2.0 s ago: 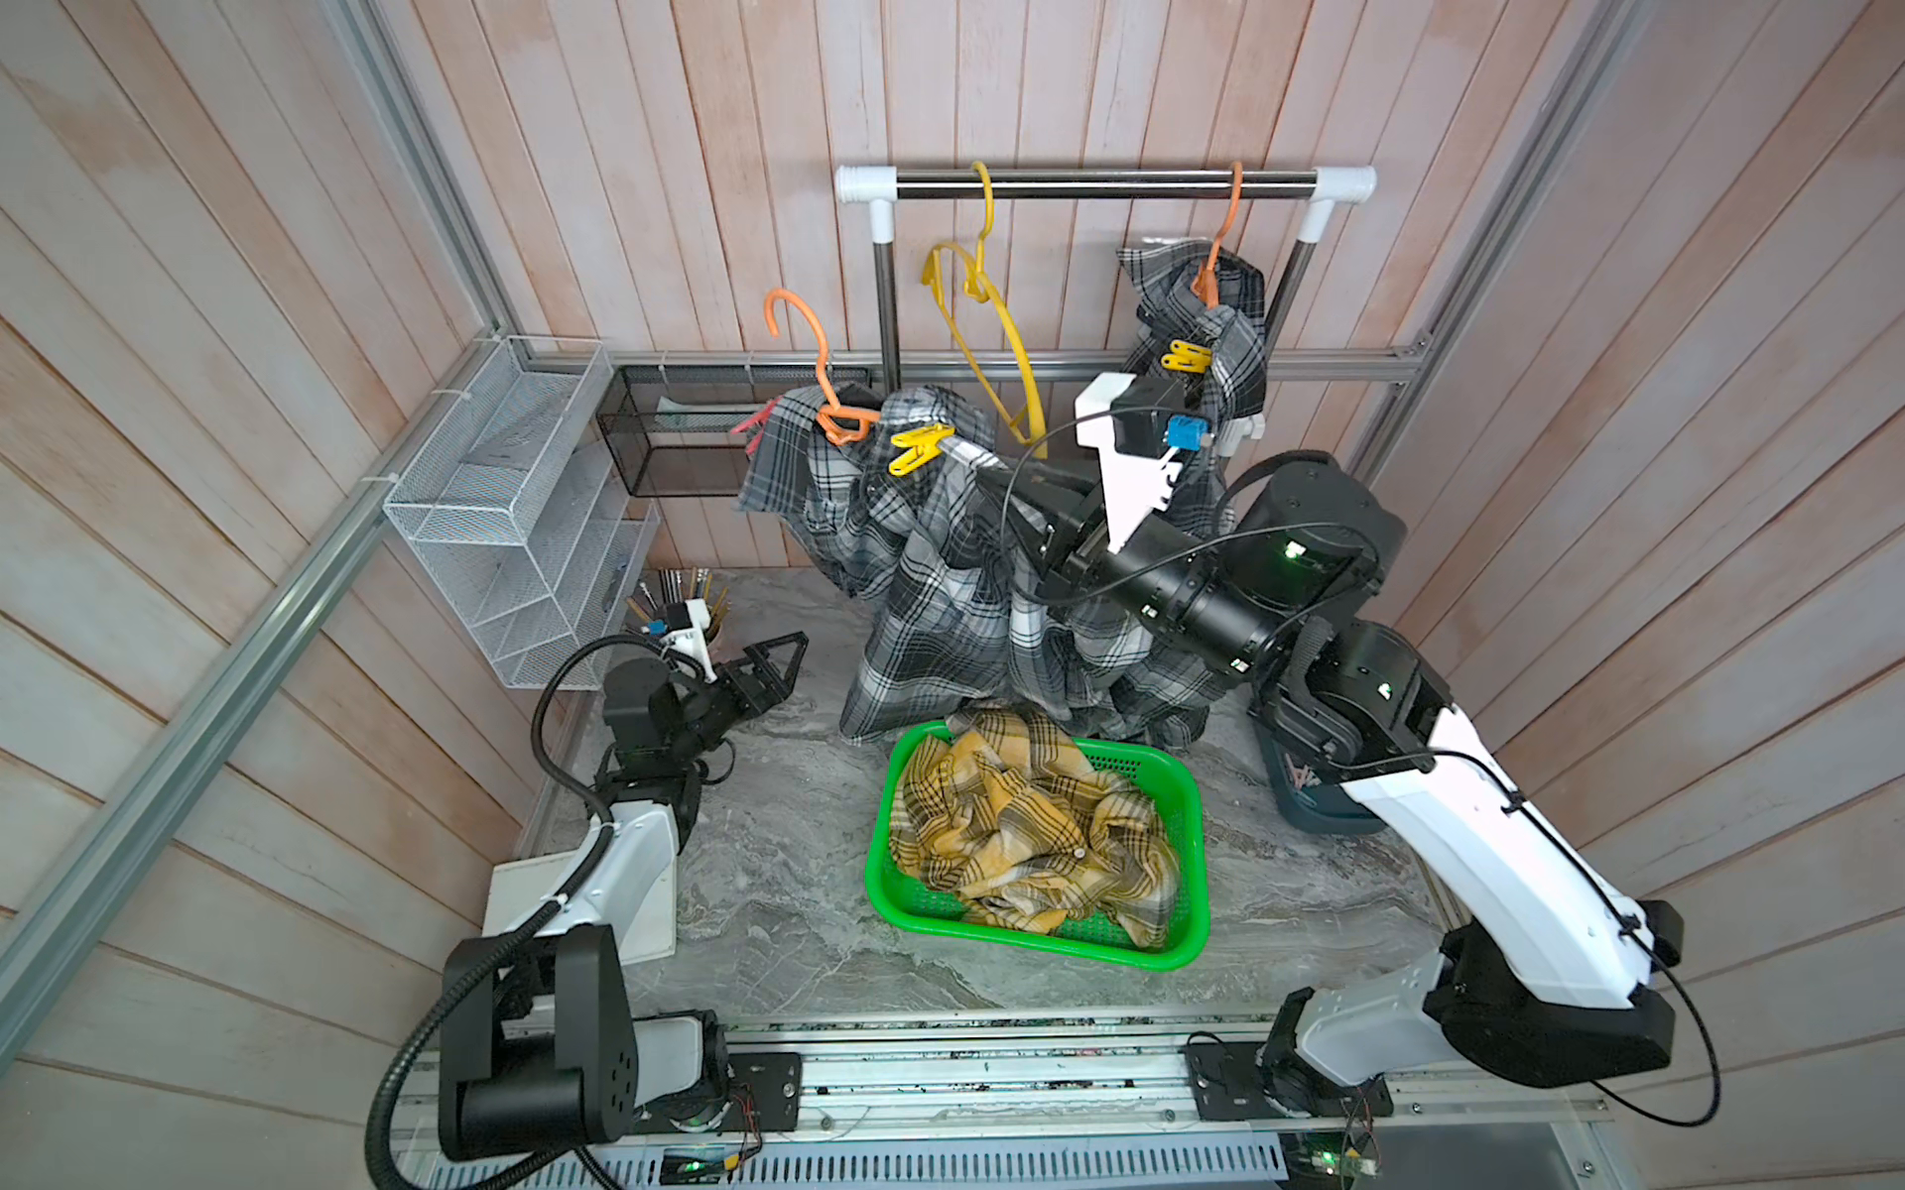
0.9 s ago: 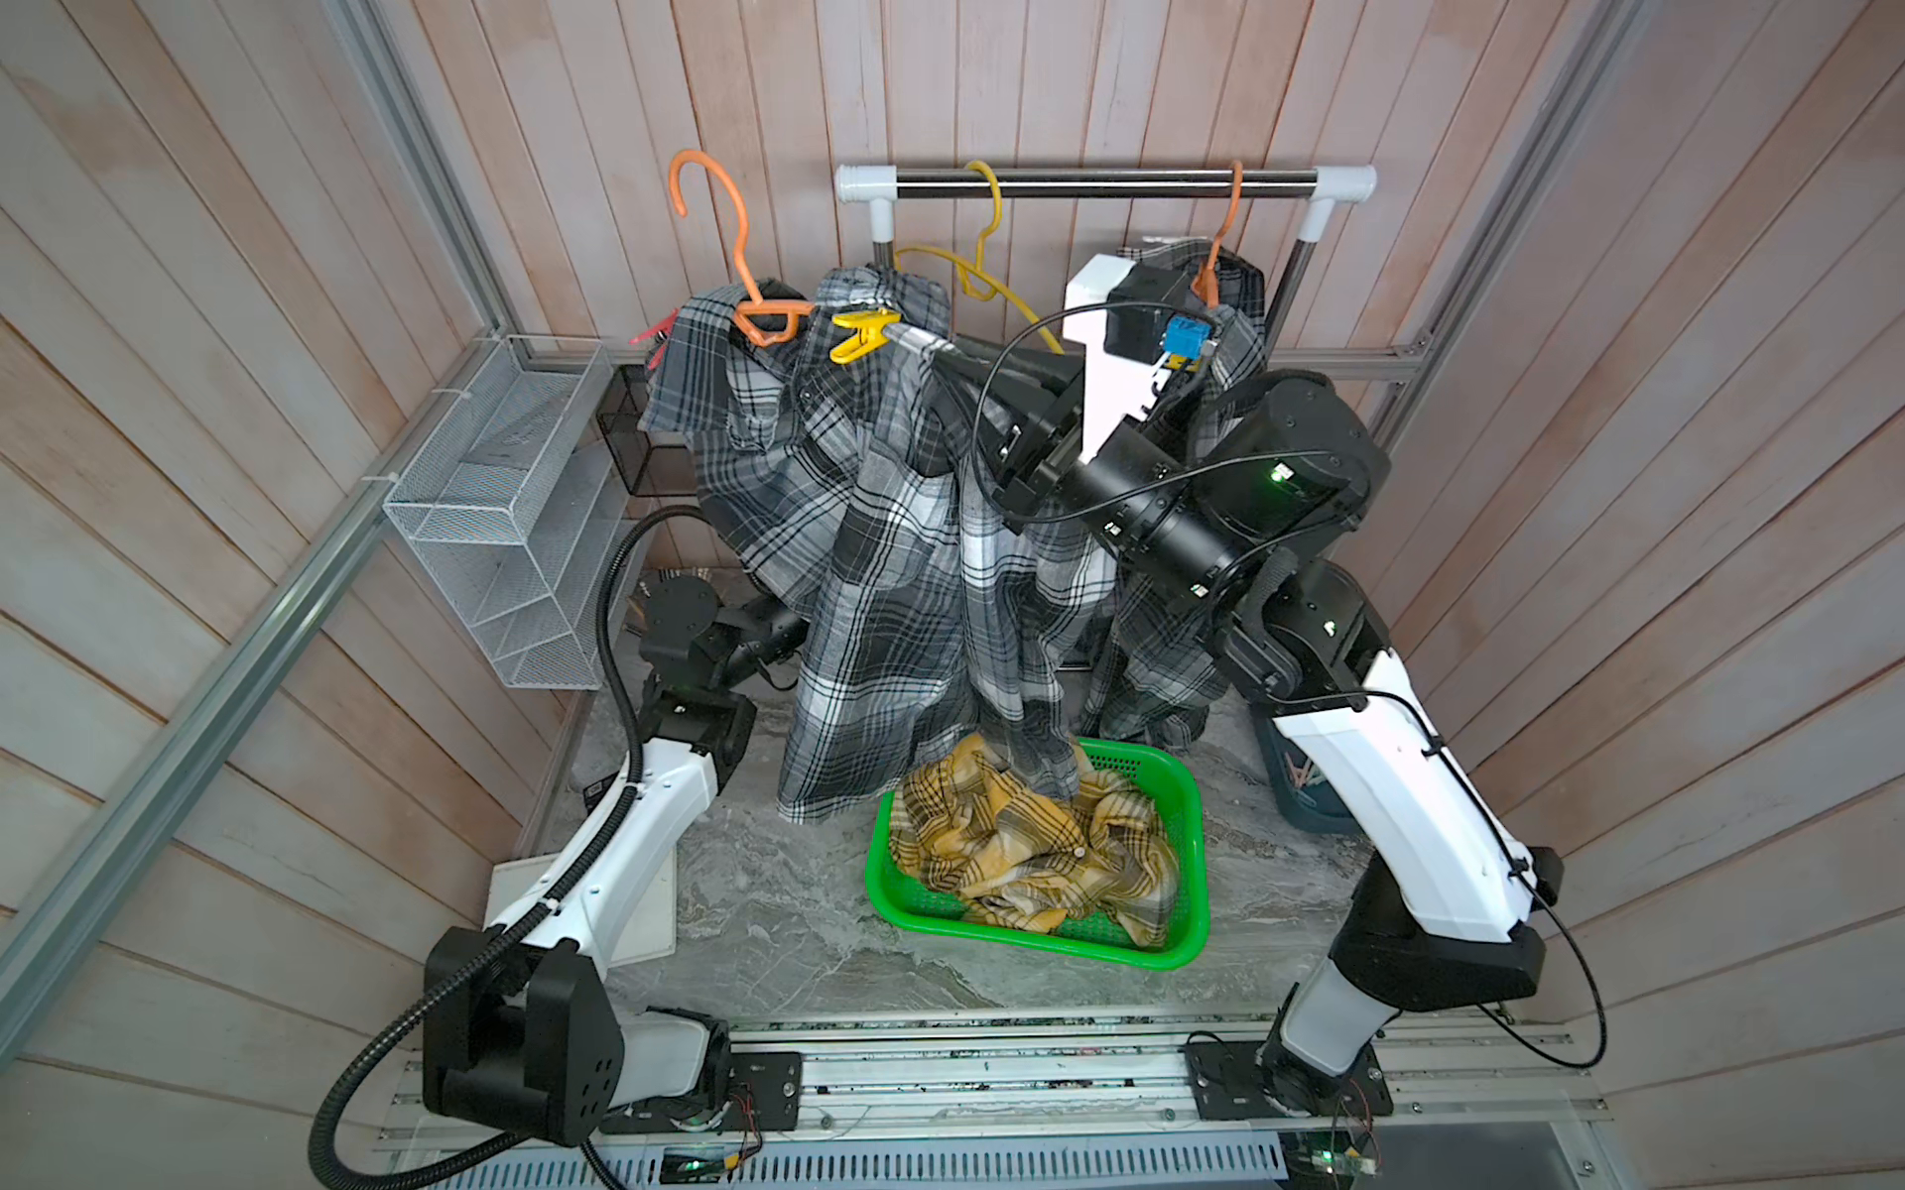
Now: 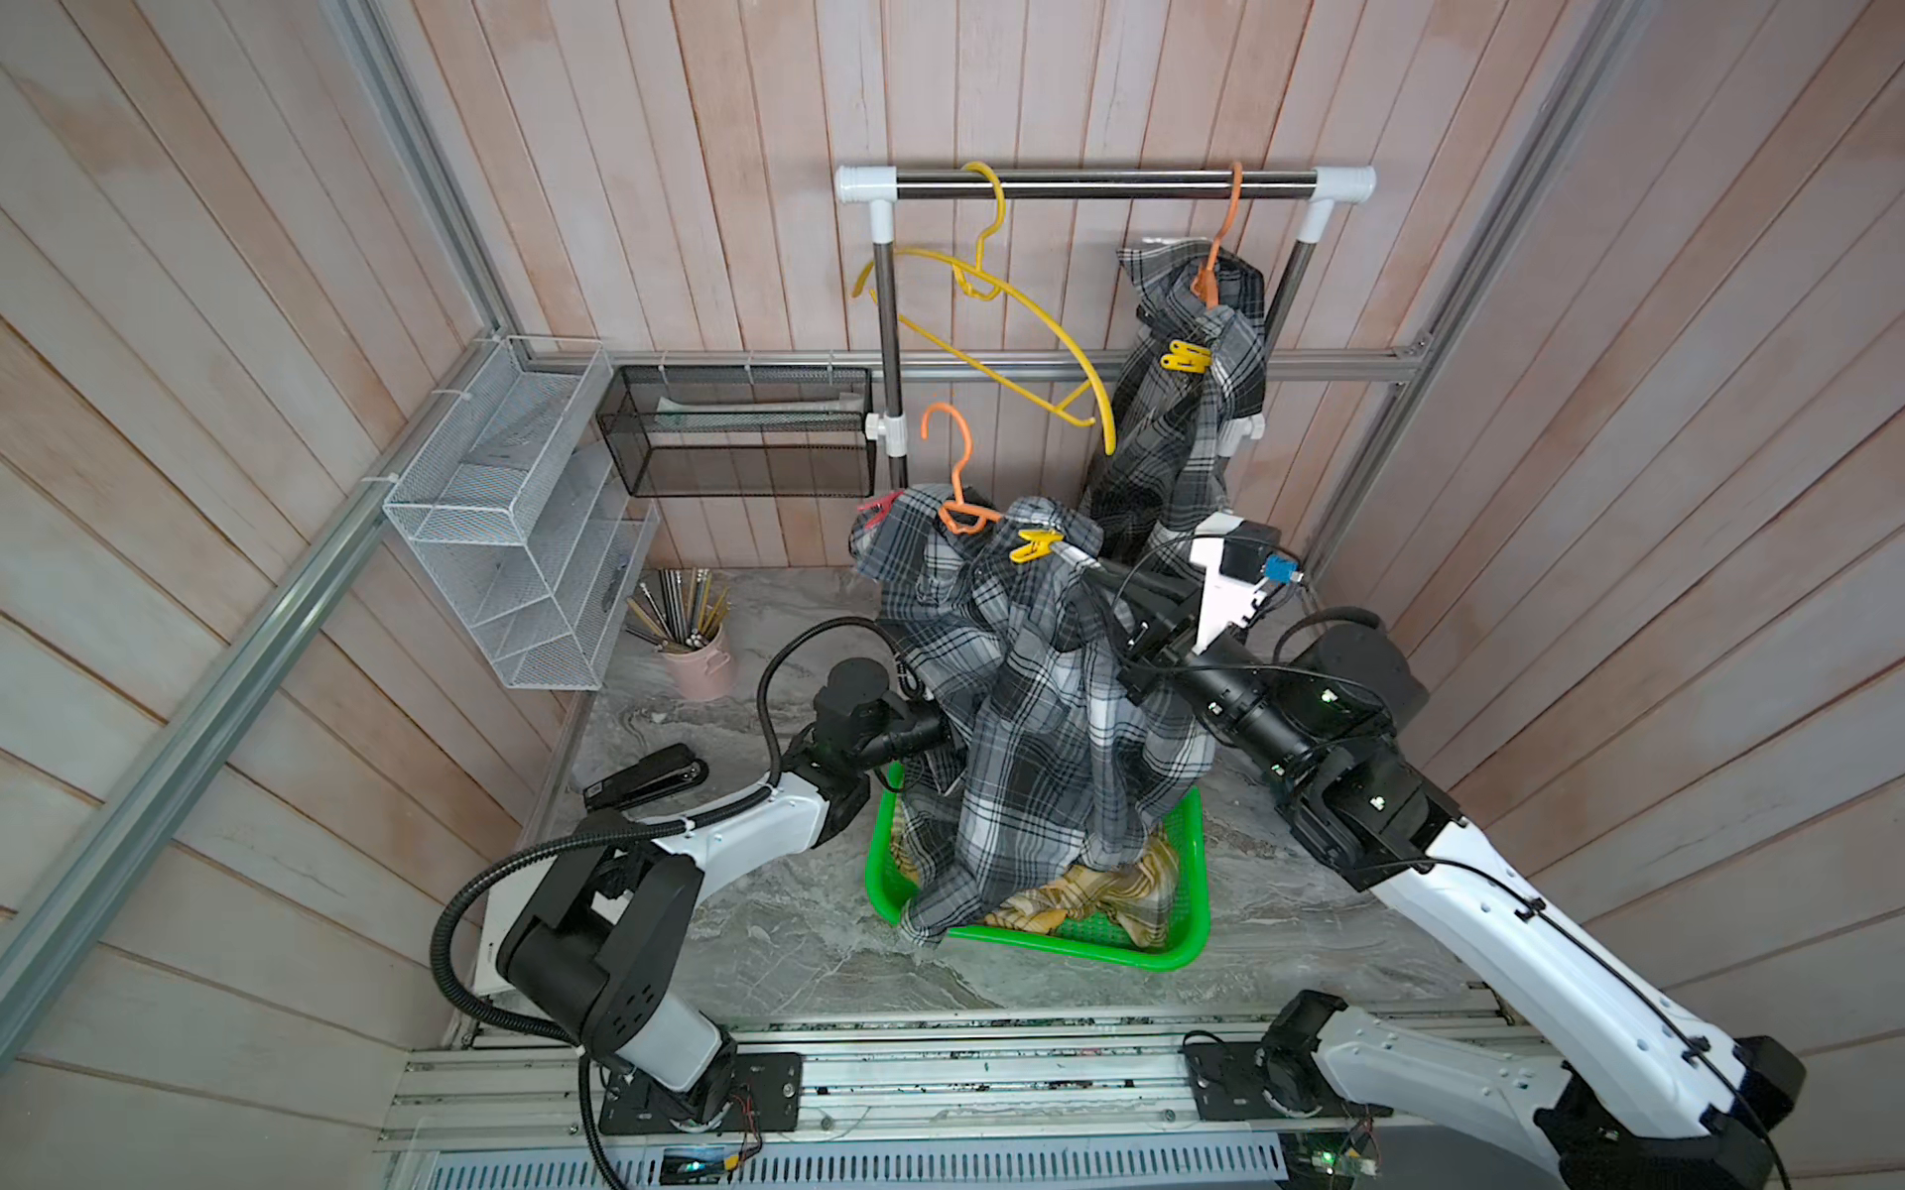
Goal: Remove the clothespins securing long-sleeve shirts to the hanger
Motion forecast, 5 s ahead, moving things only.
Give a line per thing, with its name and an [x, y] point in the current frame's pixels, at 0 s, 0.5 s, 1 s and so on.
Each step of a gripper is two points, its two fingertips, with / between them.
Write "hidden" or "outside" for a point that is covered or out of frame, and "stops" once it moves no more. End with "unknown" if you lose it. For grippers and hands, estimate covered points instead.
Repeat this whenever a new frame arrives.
orange plastic hanger: [982, 541] [1012, 640] [993, 660] [974, 680] [956, 694] stops
grey plaid shirt: [1027, 708] [1042, 773] [1039, 783] stops
yellow clothespin: [1033, 544] [1063, 646] [1042, 662] [1022, 678] [1001, 688] [1004, 683] [1013, 675] stops
red clothespin: [875, 506] [914, 607] hidden hidden hidden hidden [863, 704] stops
robot's left gripper: [1016, 693]/[1017, 693] [923, 722]/[946, 716] [870, 639]/[895, 644] [929, 633]/[951, 639] [935, 622]/[953, 627] [932, 617]/[937, 619] [942, 624]/[946, 626] stops
robot's right gripper: [1086, 571]/[1094, 565] [1101, 674]/[1109, 670] [1075, 697]/[1082, 692] [1062, 700]/[1068, 695] [1043, 708]/[1049, 703] [1041, 700]/[1046, 694] [1049, 693]/[1083, 660] [1051, 696]/[1086, 654] [1011, 699]/[1037, 649] [1005, 695]/[1028, 648] [1004, 684]/[1016, 655]

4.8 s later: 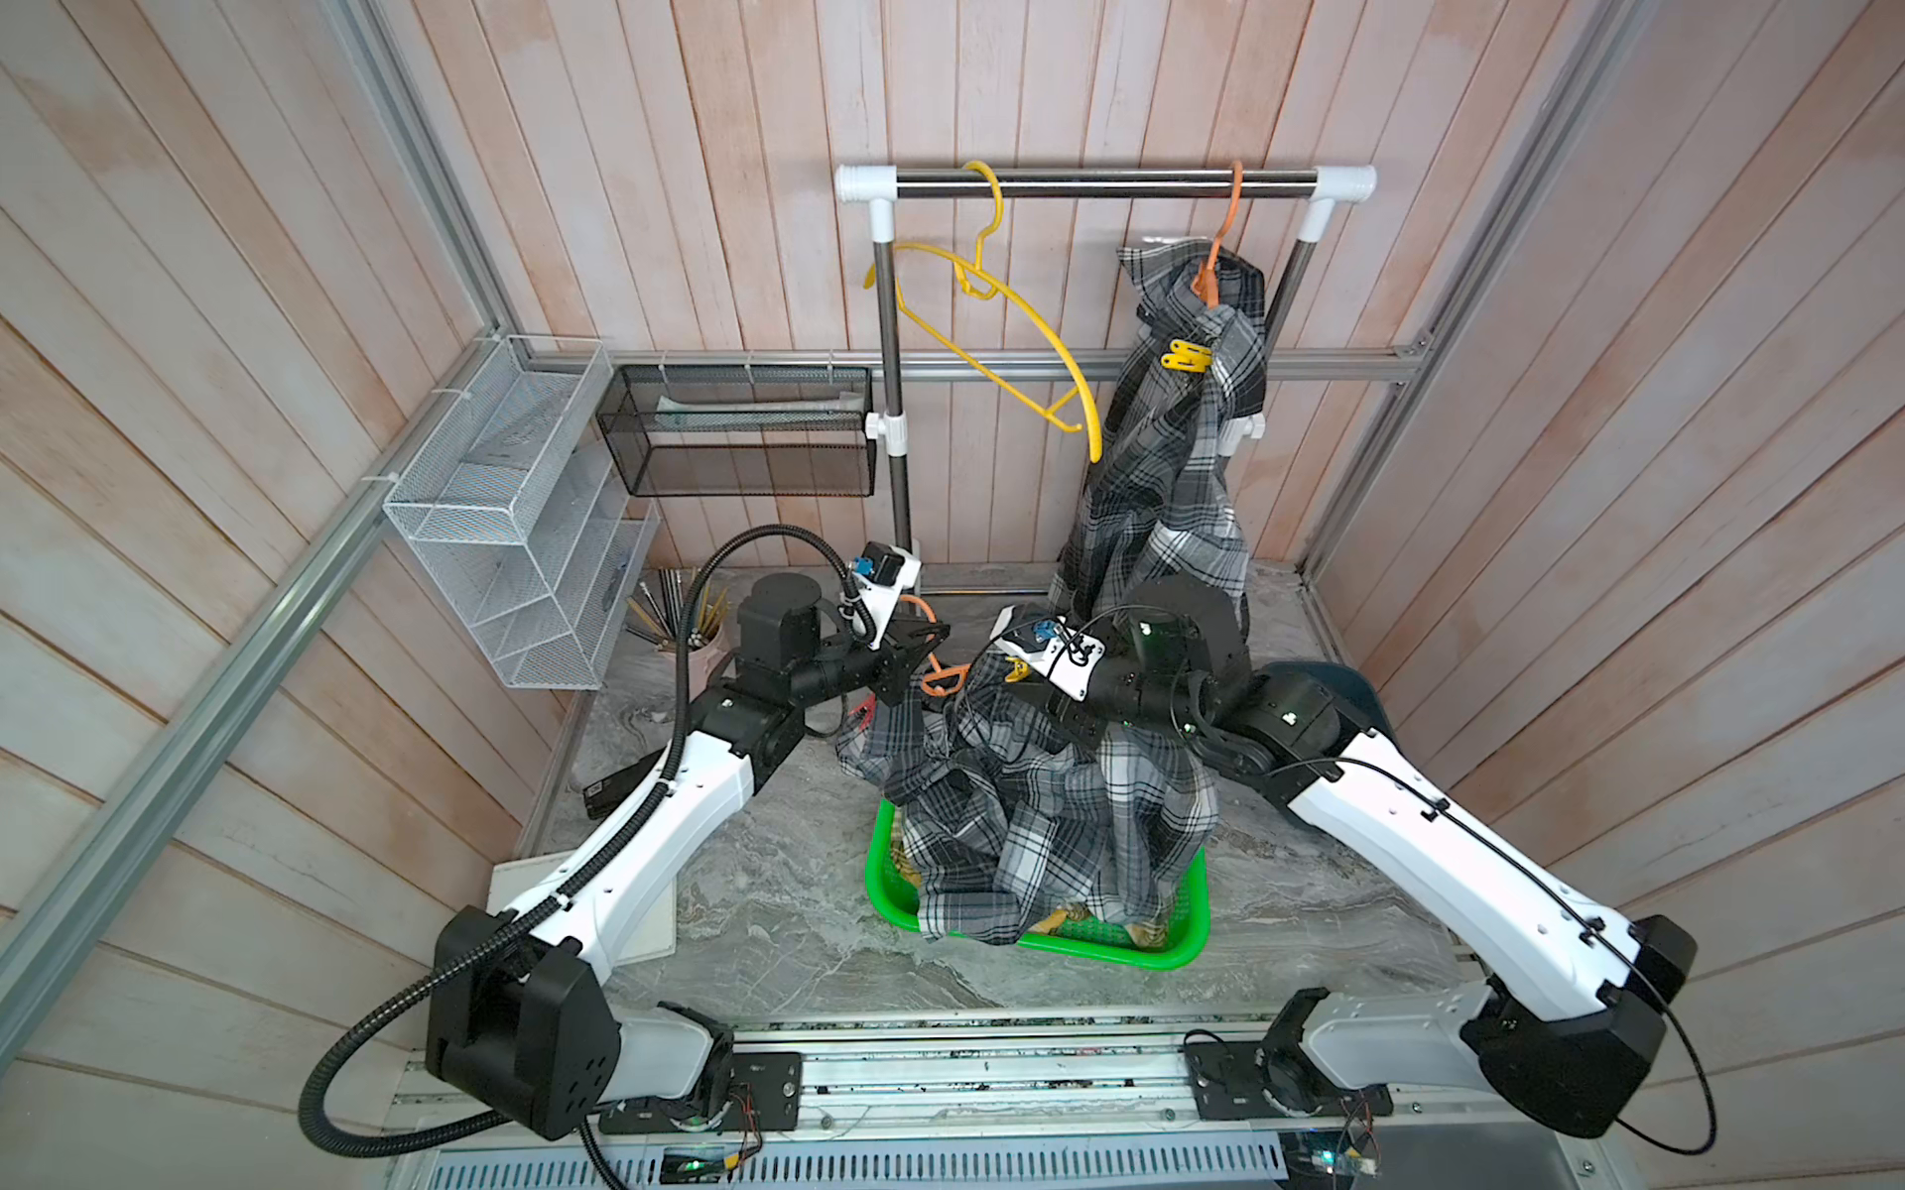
yellow clothespin: [1018, 672] [1006, 660] [1015, 649] [1142, 654] [1259, 731] [1313, 734] [1289, 732] [1289, 732] hidden hidden hidden
robot's left gripper: [944, 628]/[948, 631] [943, 631]/[947, 634] [942, 631]/[946, 634] [942, 631]/[946, 634] [942, 632]/[946, 635] [942, 634]/[945, 636] [941, 633]/[944, 636] [941, 633]/[944, 636] [939, 632]/[942, 635] [939, 631]/[943, 634] [851, 570]/[889, 598]
robot's right gripper: [1005, 686]/[1020, 652] [1007, 669]/[1010, 663] [1009, 638]/[1012, 632] [1163, 645]/[1168, 642] [1315, 741]/[1321, 744] [1343, 727]/[1360, 742] [1386, 624]/[1428, 651] [1114, 650]/[1142, 623] [1023, 669]/[1053, 642] [1022, 682]/[1033, 668] [1042, 704]/[1046, 699]

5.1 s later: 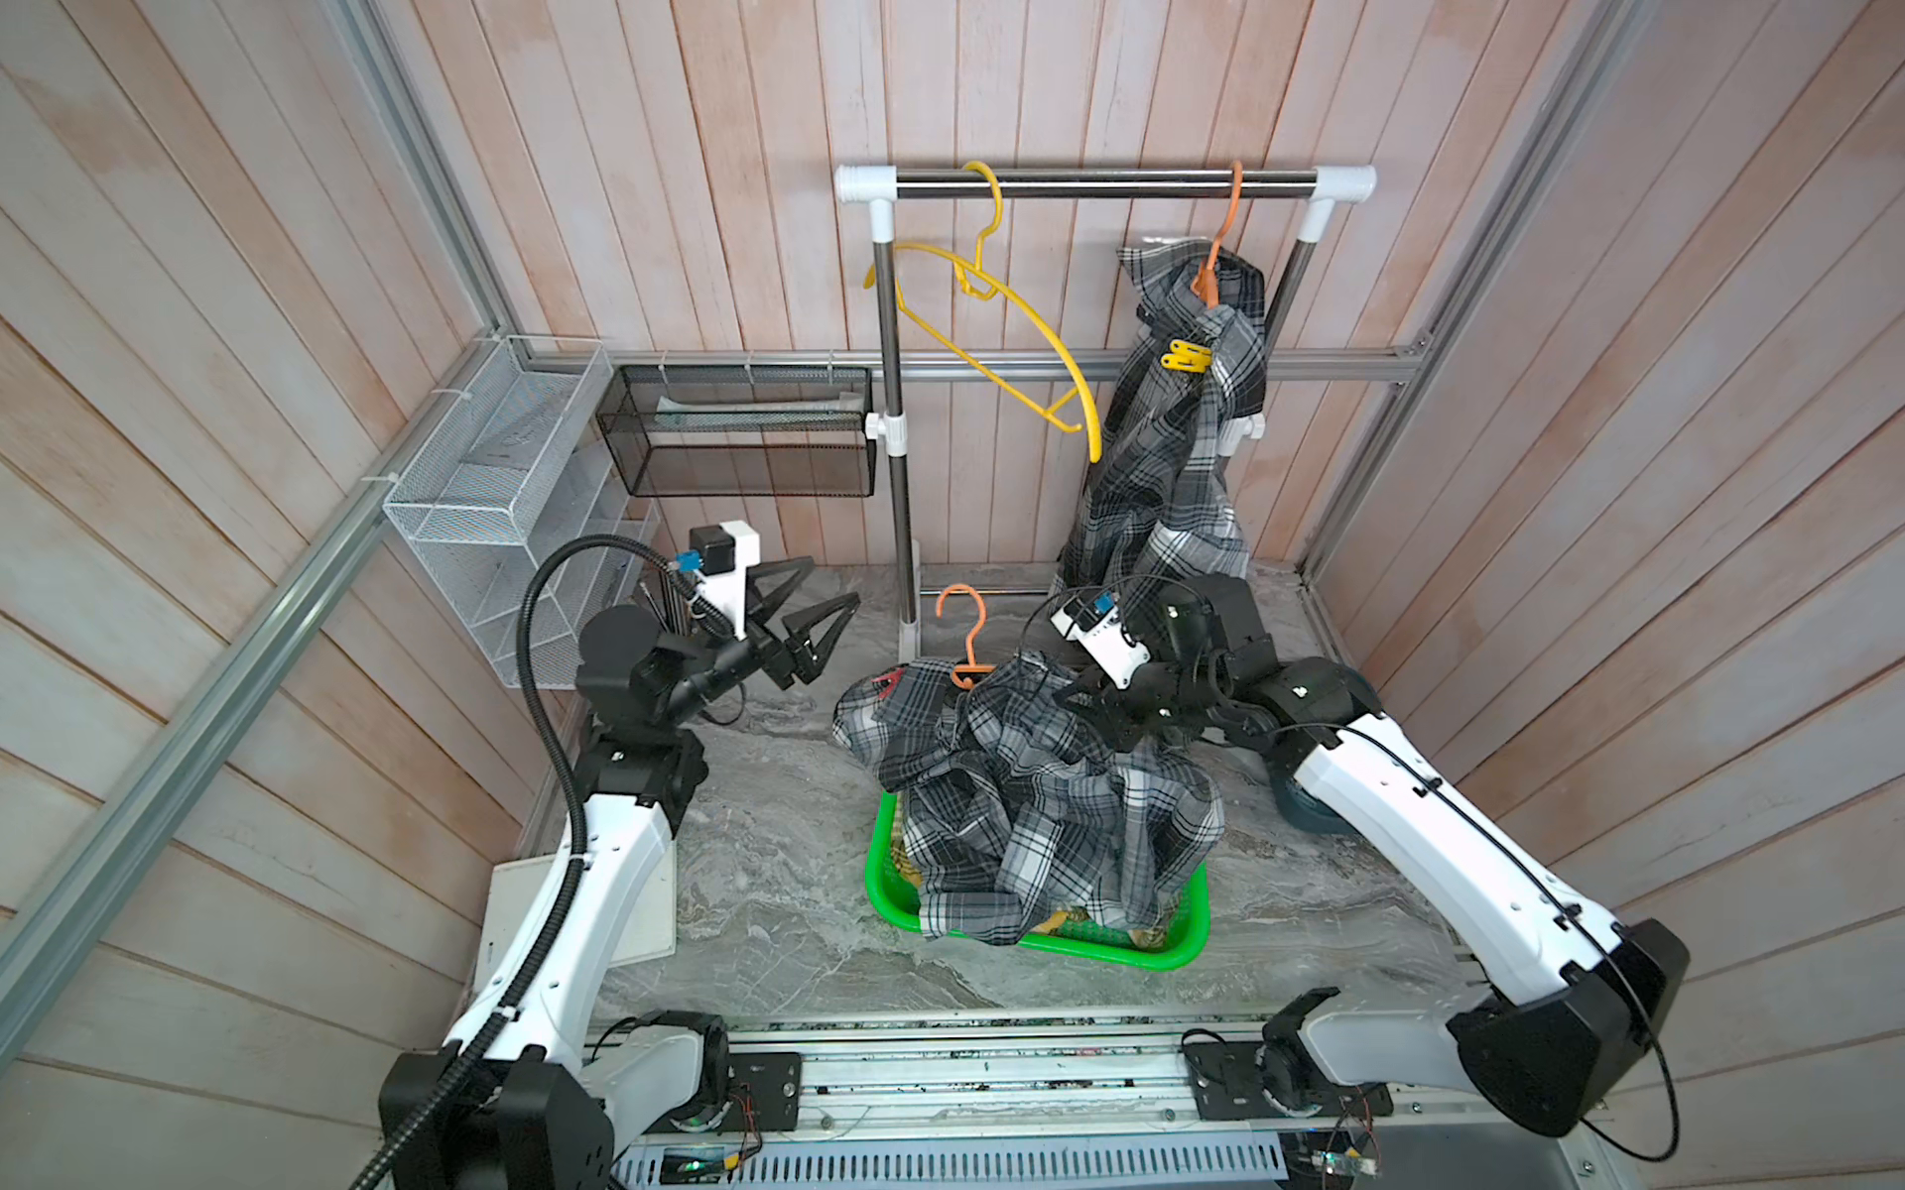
orange plastic hanger: [976, 687] [997, 672] [990, 678] [984, 683] [982, 684] [982, 684] [976, 693] [976, 708] [961, 741] stops
red clothespin: [884, 684] [902, 654] [891, 665] [880, 676] [878, 678] [878, 678] [875, 681] [866, 640] [880, 612] [889, 622] [890, 631]
robot's left gripper: [815, 563]/[858, 598] [817, 616]/[847, 674] [835, 641]/[852, 698] [858, 663]/[866, 710] [876, 660]/[885, 704] [878, 668]/[884, 696] [881, 675]/[884, 686] [860, 630]/[863, 639] [863, 589]/[869, 596] [871, 600]/[877, 603] [880, 617]/[886, 619]
robot's right gripper: [1056, 697]/[1061, 693] [1082, 685]/[1085, 681] [1077, 692]/[1080, 687] [1072, 697]/[1074, 693] [1071, 698]/[1073, 693] [1070, 699]/[1072, 694] [1064, 702]/[1066, 698] [1060, 723]/[1063, 720] [1063, 768]/[1086, 758] [999, 688]/[1035, 666] [909, 651]/[941, 625]

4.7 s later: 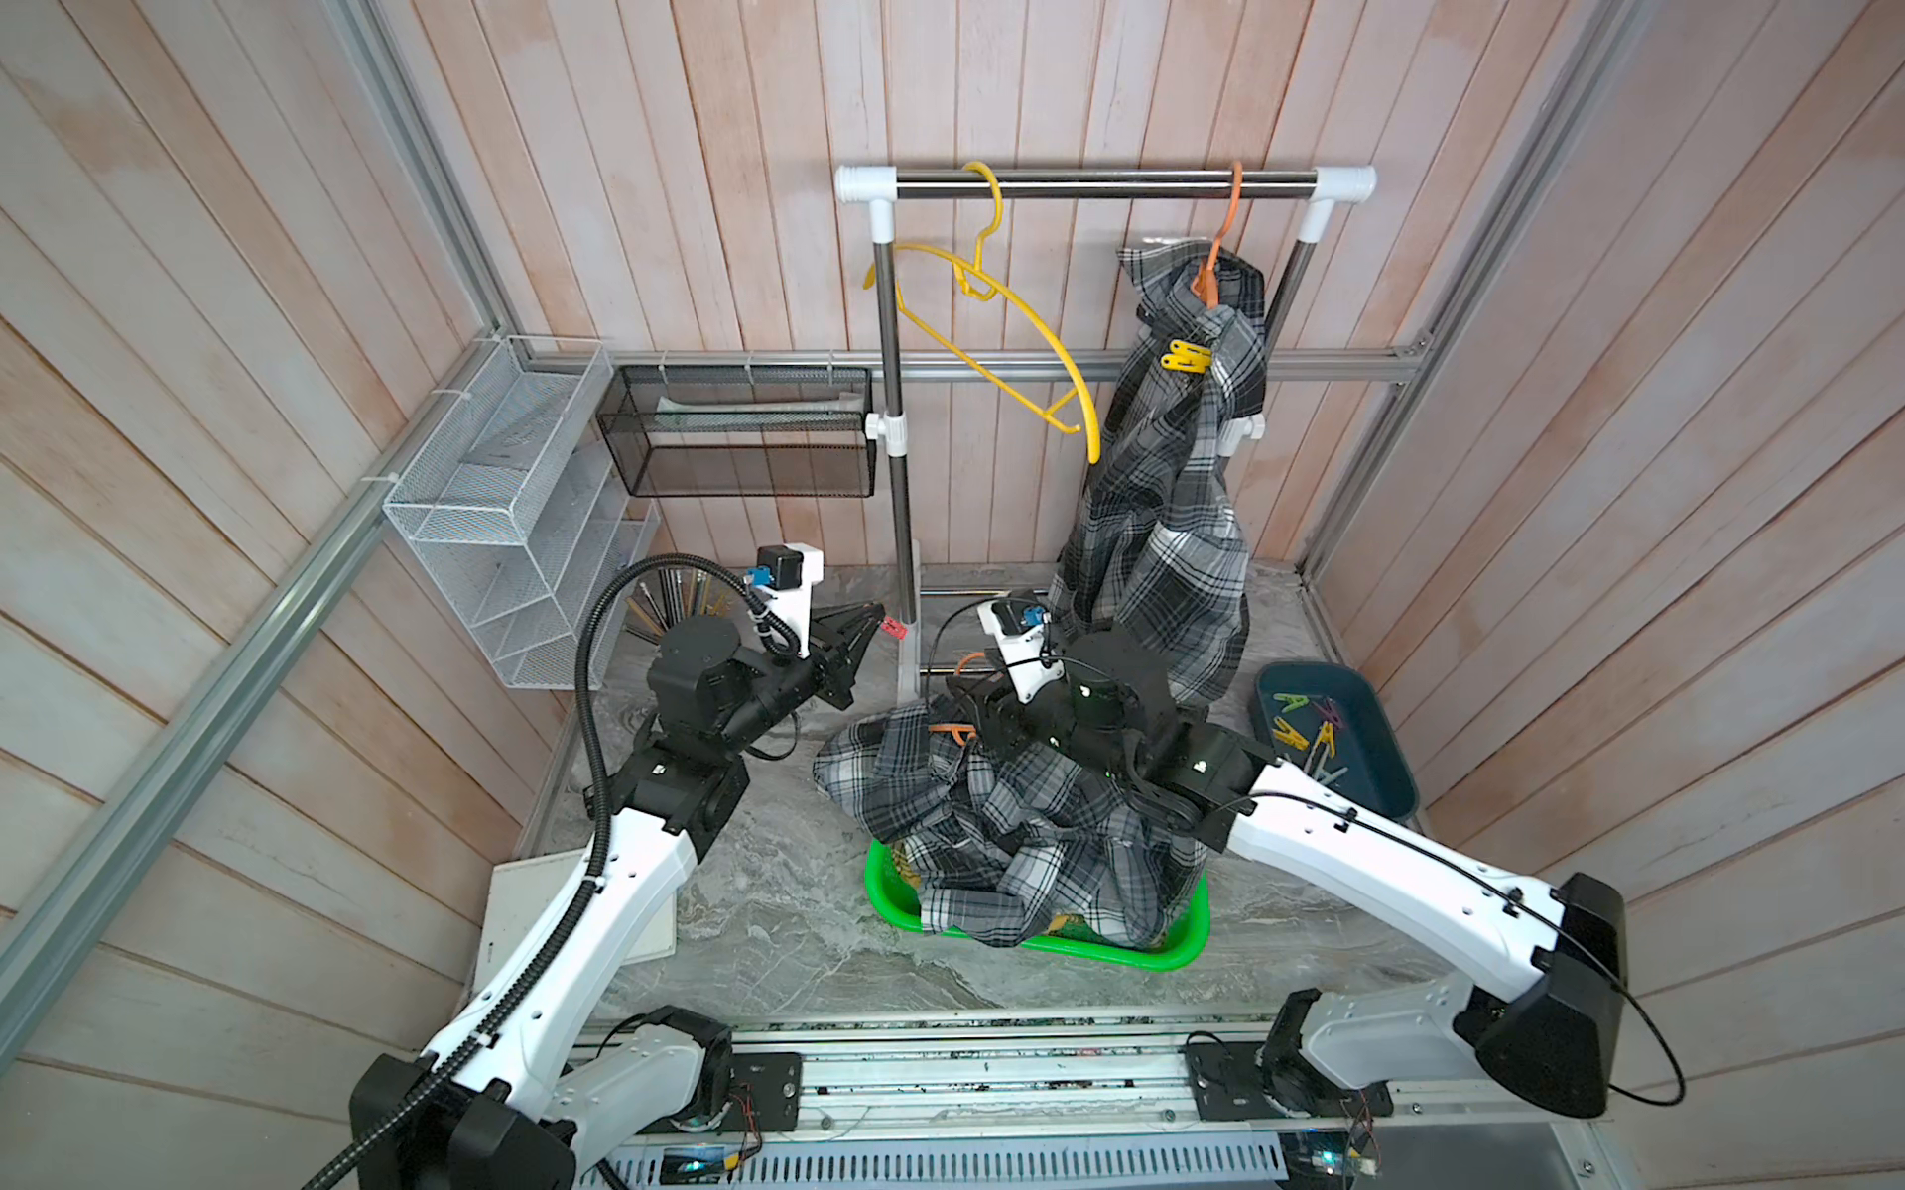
red clothespin: [890, 628] [890, 633] [890, 637] hidden hidden hidden hidden [1330, 785] hidden hidden hidden
robot's left gripper: [875, 608]/[882, 610] [881, 617]/[887, 619] [885, 622]/[891, 624] [886, 622]/[893, 624] [835, 599]/[898, 624] [791, 585]/[861, 606] [785, 594]/[856, 614] [782, 599]/[854, 618] [776, 609]/[848, 625] [763, 613]/[836, 625] [752, 611]/[825, 621]
robot's right gripper: [950, 679]/[985, 654] [883, 649]/[911, 622] [883, 645]/[902, 626] [881, 643]/[886, 637] [983, 661]/[990, 657] [1227, 674]/[1235, 676] [1338, 746]/[1344, 752] [1344, 694]/[1366, 717] [1182, 690]/[1205, 688] [1019, 702]/[1042, 696] [985, 685]/[1005, 683]

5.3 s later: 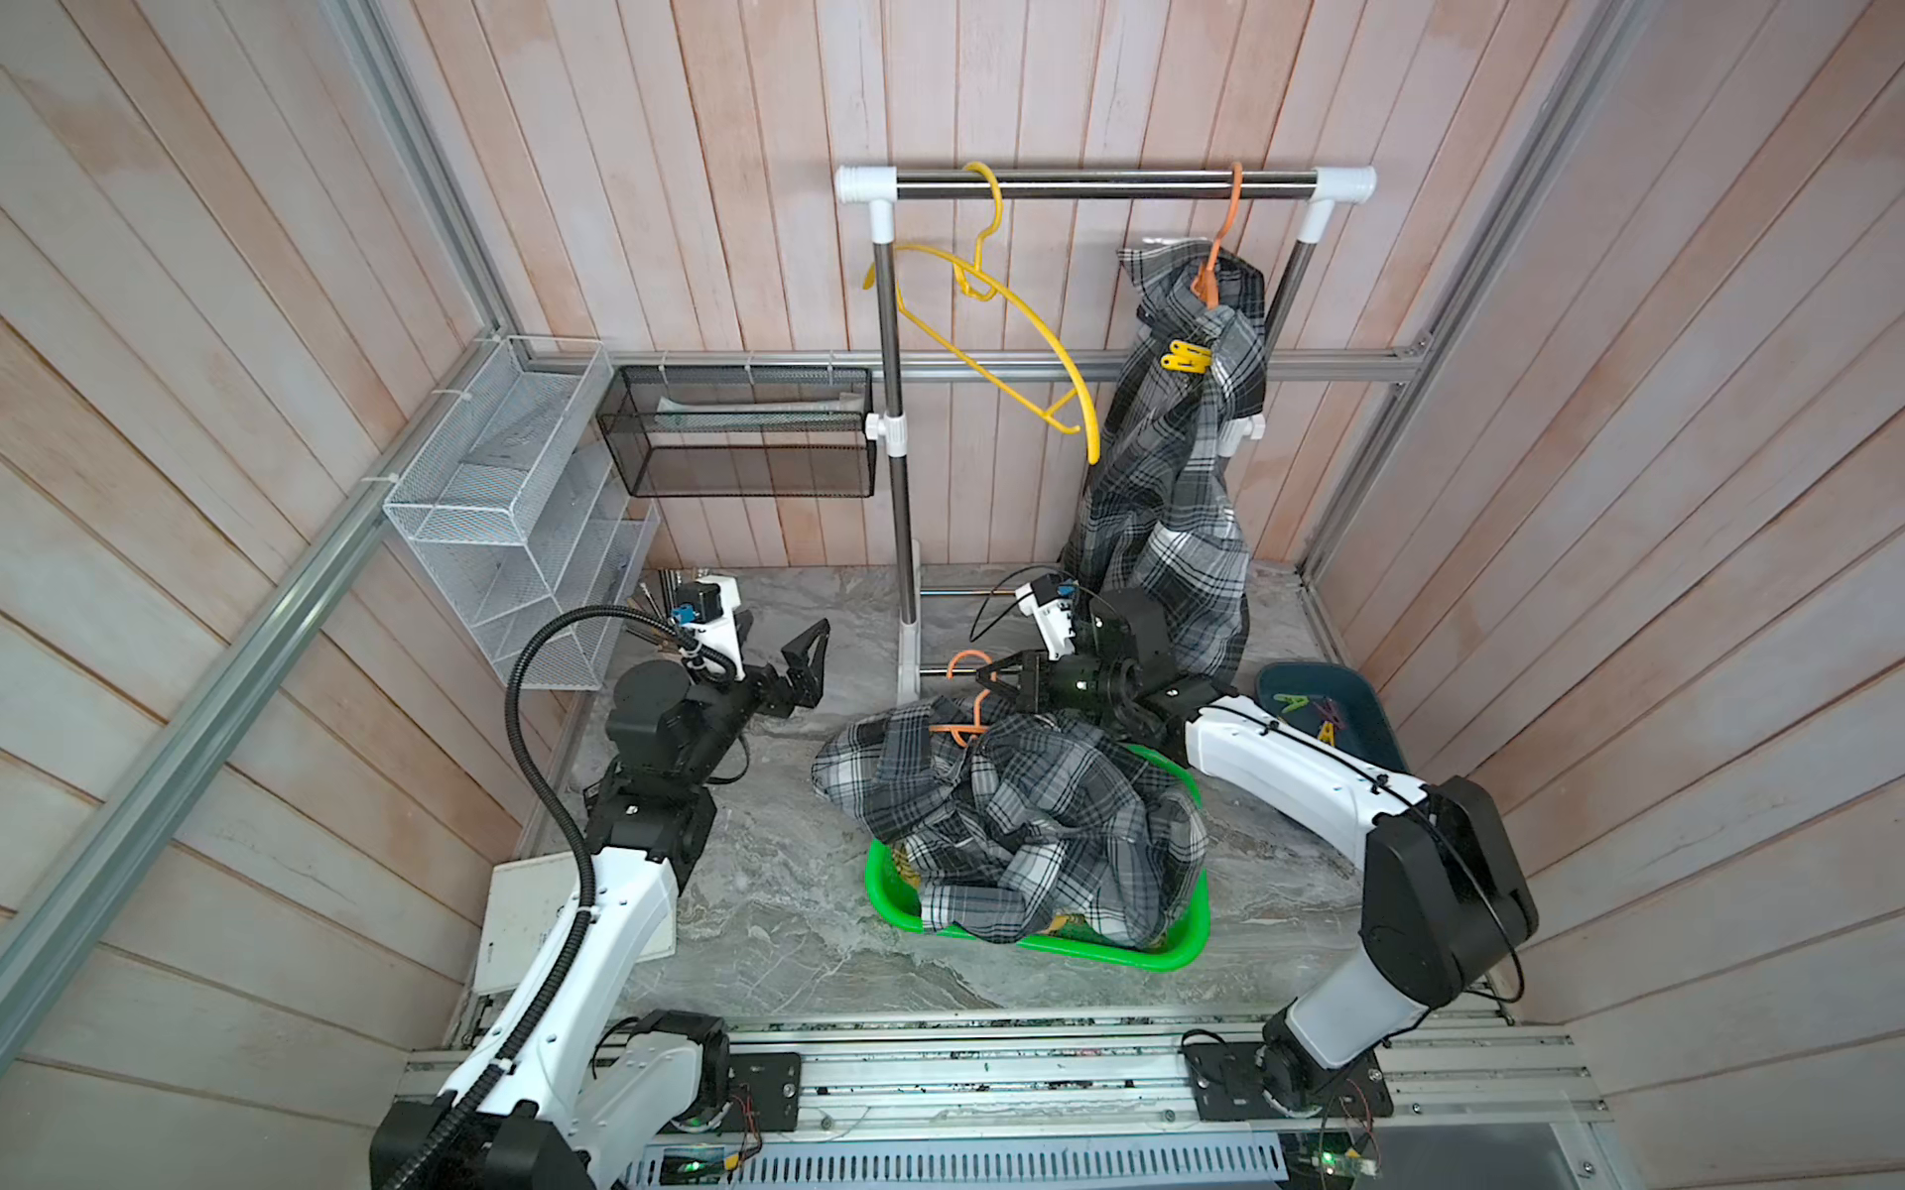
orange plastic hanger: [958, 738] [1024, 669] [1048, 660] [1067, 657] [1098, 654] [1111, 651] [1116, 646] [1048, 669] [1039, 671] [1024, 664] [999, 653]
grey plaid shirt: [1021, 815] [1045, 779] [1054, 776] [1056, 772] [1051, 765] [1054, 767] [1072, 776] [1063, 800] stops
robot's left gripper: [753, 614]/[825, 624] [808, 636]/[851, 649] [859, 672]/[869, 677] [836, 650]/[837, 650] [804, 660]/[804, 660] [806, 671]/[807, 671] [860, 705]/[861, 705] [927, 746]/[961, 757] [878, 632]/[934, 642] [945, 622]/[987, 612] [974, 629]/[1002, 614]
robot's right gripper: [978, 674]/[980, 674] [1057, 605]/[1058, 603] [1083, 596]/[1084, 595] [1113, 592]/[1115, 590] [1145, 591]/[1147, 589] [1167, 594]/[1169, 592] [1185, 585]/[1187, 583] [1095, 618]/[1097, 616] [1088, 619]/[1090, 618] [1063, 619]/[1065, 617] [1039, 629]/[1041, 627]

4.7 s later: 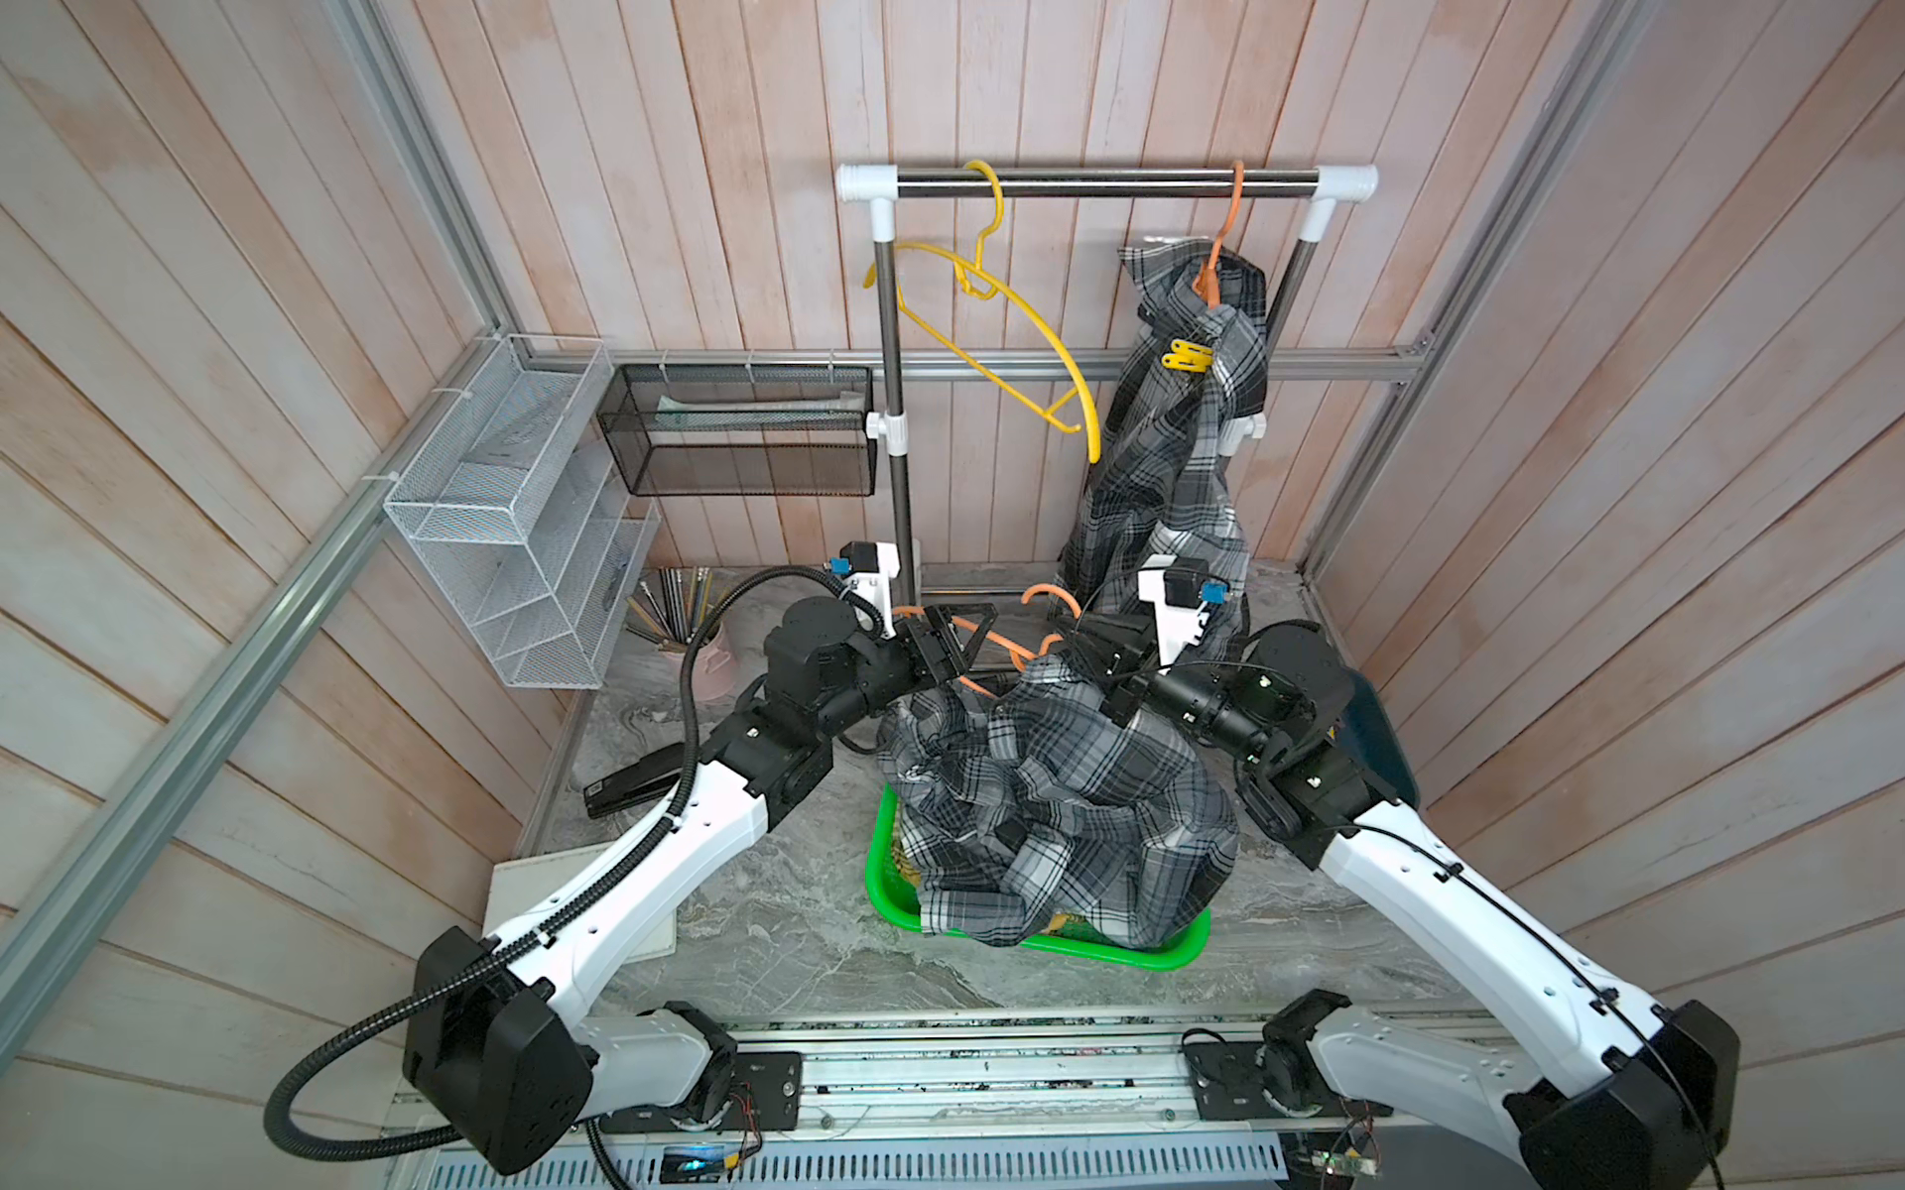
orange plastic hanger: [1018, 660] [987, 648] [956, 636] [912, 620] [865, 603] [819, 586] [816, 583] [842, 562] [957, 582] [1056, 575] [1117, 504]
robot's left gripper: [955, 626]/[992, 612] [987, 620]/[997, 613] [967, 586]/[968, 584] [841, 523]/[842, 521] [790, 518]/[789, 515] [780, 517]/[779, 514] [777, 515]/[776, 512] [789, 534]/[773, 494] [723, 531]/[734, 505] [662, 548]/[721, 532] [660, 567]/[723, 550]
robot's right gripper: [1058, 620]/[1060, 618] [1032, 638]/[1034, 636] [1026, 698]/[1046, 670] [1036, 776]/[1057, 756] [1031, 678]/[1051, 644] [969, 661]/[983, 626] [944, 643]/[948, 633] [960, 624]/[964, 617] [1048, 643]/[1055, 639] [1118, 655]/[1127, 654] [1183, 567]/[1193, 568]

